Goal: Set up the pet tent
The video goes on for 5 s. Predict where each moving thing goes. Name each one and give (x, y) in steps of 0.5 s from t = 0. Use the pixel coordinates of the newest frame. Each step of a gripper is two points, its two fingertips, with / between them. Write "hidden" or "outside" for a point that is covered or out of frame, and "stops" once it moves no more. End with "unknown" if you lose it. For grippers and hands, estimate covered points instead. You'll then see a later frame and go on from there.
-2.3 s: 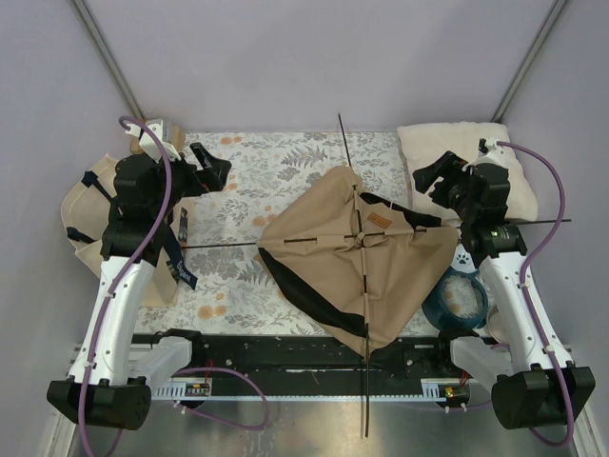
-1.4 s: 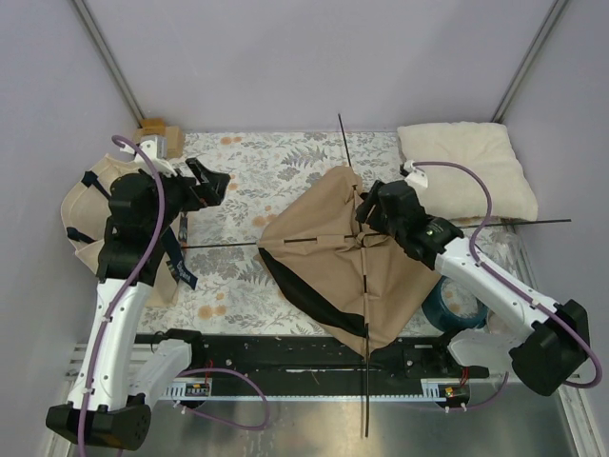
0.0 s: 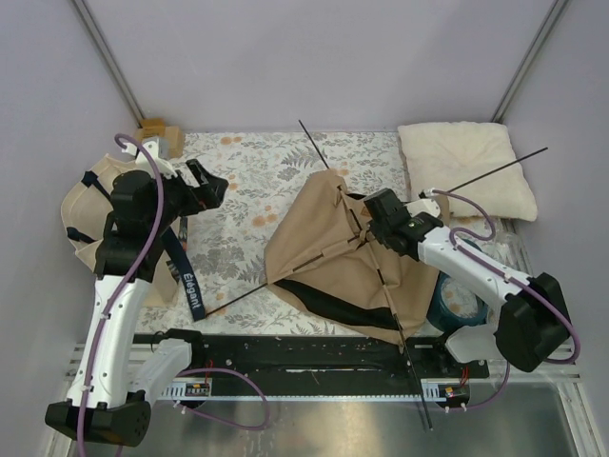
tan fabric pet tent with black poles: (356, 255) (366, 236) (368, 233) (368, 237) (369, 238) (363, 238) (352, 239) (352, 239) (350, 240) (345, 241) (337, 243)
robot's left gripper: (194, 187)/(225, 181) (219, 206)/(245, 199) (263, 240)/(283, 228) (276, 251)/(294, 240) (289, 248)/(293, 245) (275, 228)/(275, 228) (272, 223)/(272, 223) (273, 219)/(273, 219) (272, 217)/(272, 217) (269, 218)/(269, 218) (261, 220)/(261, 220)
robot's right gripper: (377, 226)/(377, 226) (387, 194)/(387, 194) (386, 194)/(386, 194) (388, 198)/(388, 198) (387, 198)/(387, 198) (389, 194)/(392, 198) (367, 202)/(372, 206) (311, 233)/(316, 237) (304, 230)/(309, 235) (302, 230)/(305, 233) (307, 229)/(307, 229)

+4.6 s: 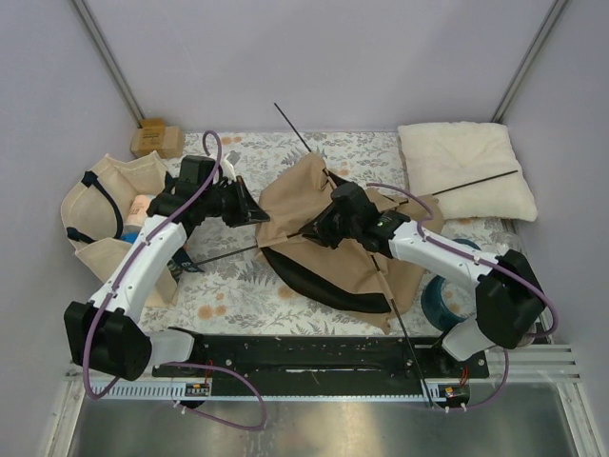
tan fabric pet tent with black poles: (344, 241) (335, 244) (325, 248) (325, 248) (326, 244) (329, 237) (332, 231) stops
robot's left gripper: (269, 218)/(269, 218) (259, 221)/(259, 221) (249, 221)/(249, 221) (247, 221)/(247, 221) (245, 222)/(245, 222) (242, 221)/(242, 221) (245, 218)/(245, 218) (256, 215)/(256, 215) stops
robot's right gripper: (301, 230)/(304, 234) (310, 226)/(310, 226) (330, 198)/(343, 210) (418, 193)/(434, 212) (413, 194)/(425, 209) (427, 175)/(427, 175) (455, 139)/(455, 139) (450, 127)/(470, 146) (362, 170)/(374, 181) (303, 220)/(308, 226) (290, 227)/(292, 230)

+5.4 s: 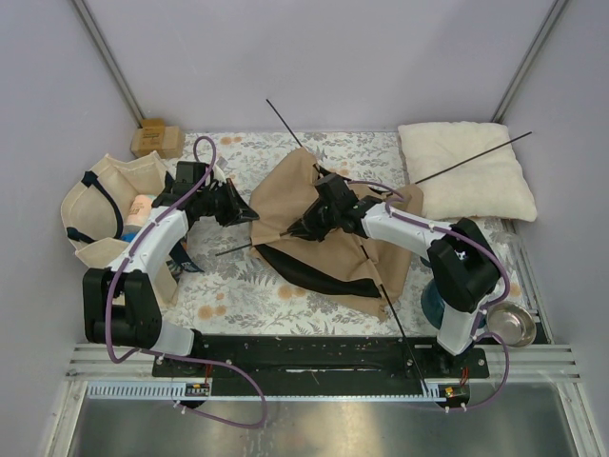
tan fabric pet tent with black poles: (336, 231) (328, 229) (318, 230) (312, 231) (312, 231) (312, 228) (311, 223) (309, 216) (312, 212) (314, 208) (314, 202)
robot's left gripper: (257, 216)/(257, 216) (255, 218)/(255, 218) (240, 230)/(240, 230) (238, 232)/(238, 232) (239, 232)/(239, 232) (239, 234)/(242, 233) (213, 223)/(240, 216) (198, 249)/(222, 241) (214, 259)/(237, 257) (229, 255)/(243, 260) (230, 253)/(230, 253)
robot's right gripper: (289, 229)/(293, 234) (288, 230)/(288, 231) (288, 228)/(288, 228) (277, 229)/(282, 235) (273, 235)/(276, 238) (271, 234)/(271, 234) (275, 221)/(275, 221) (277, 209)/(277, 209) (277, 191)/(277, 191) (279, 185)/(279, 185) (279, 181)/(279, 181)

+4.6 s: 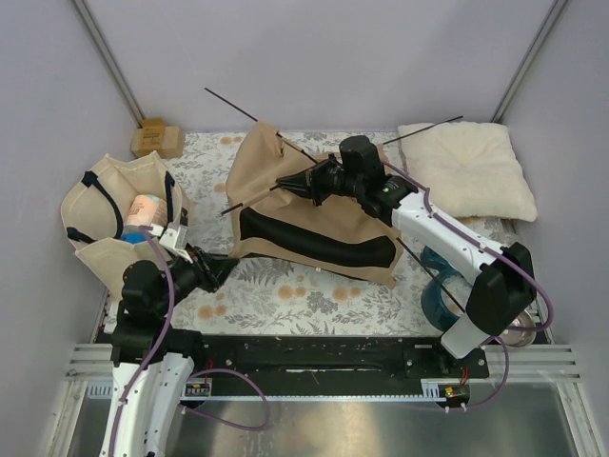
tan fabric pet tent with black poles: (314, 207) (314, 200) (316, 197) (316, 195) (314, 194) (313, 194) (313, 193) (314, 188) (315, 183) (317, 182) (313, 199)
robot's left gripper: (233, 256)/(238, 257) (227, 250)/(227, 250) (224, 248)/(224, 248) (226, 252)/(226, 252) (229, 254)/(229, 254) (229, 253)/(229, 253) (230, 255)/(230, 255) (235, 259)/(235, 259) (239, 266)/(240, 266) (242, 269)/(244, 270) (246, 247)/(250, 248)
robot's right gripper: (279, 182)/(279, 182) (281, 177)/(281, 177) (282, 180)/(282, 180) (278, 181)/(278, 181) (274, 185)/(274, 185) (273, 189)/(273, 189) (273, 190)/(273, 190) (271, 188)/(271, 188) (264, 192)/(264, 192) (261, 198)/(261, 198) (255, 217)/(255, 217)

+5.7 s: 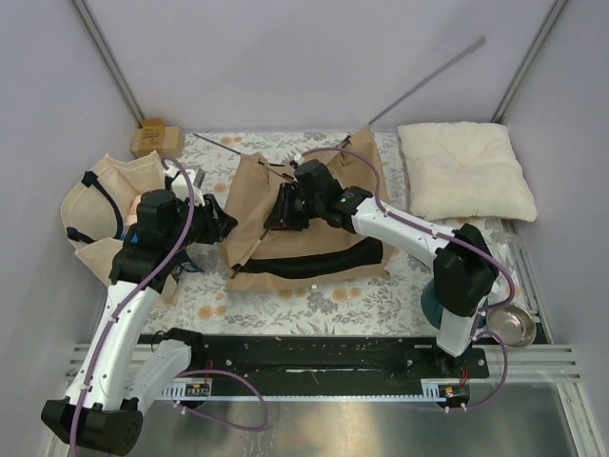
tan fabric pet tent with black poles: (308, 221) (306, 231) (308, 238) (308, 241) (307, 242) (310, 237) (317, 224) (325, 211) stops
robot's left gripper: (228, 220)/(236, 220) (207, 213)/(235, 210) (227, 226)/(250, 225) (225, 225)/(248, 223) (221, 224)/(245, 221) (220, 223)/(244, 220) (224, 219)/(245, 212) (266, 209)/(284, 196) (289, 201)/(302, 184) (296, 204)/(314, 195) (292, 199)/(312, 215)
robot's right gripper: (265, 226)/(271, 228) (270, 228)/(289, 233) (337, 186)/(356, 192) (340, 187)/(356, 194) (336, 196)/(339, 198) (332, 195)/(332, 195) (342, 175)/(342, 175) (364, 162)/(364, 162) (373, 164)/(373, 164) stops

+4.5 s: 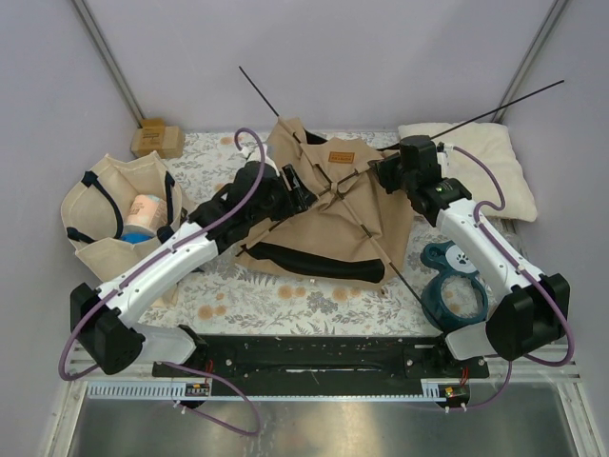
tan fabric pet tent with black poles: (328, 208) (326, 208) (324, 209) (317, 206) (311, 202) (306, 182) (314, 179) (308, 198) (303, 203) (297, 209) (295, 219)
robot's left gripper: (297, 204)/(315, 198) (294, 199)/(313, 216) (301, 206)/(308, 214) (296, 205)/(300, 209) (293, 195)/(294, 195) (276, 171)/(276, 171) (286, 168)/(287, 169) (285, 177)/(285, 178) (283, 183)/(283, 184) (283, 183)/(283, 184) (286, 165)/(287, 176)
robot's right gripper: (372, 164)/(372, 164) (369, 165)/(369, 165) (366, 165)/(366, 165) (361, 165)/(361, 165) (355, 159)/(359, 170) (361, 140)/(375, 148) (370, 139)/(389, 122) (352, 173)/(364, 153) (348, 198)/(356, 178) (346, 199)/(348, 193) (348, 191)/(348, 191)

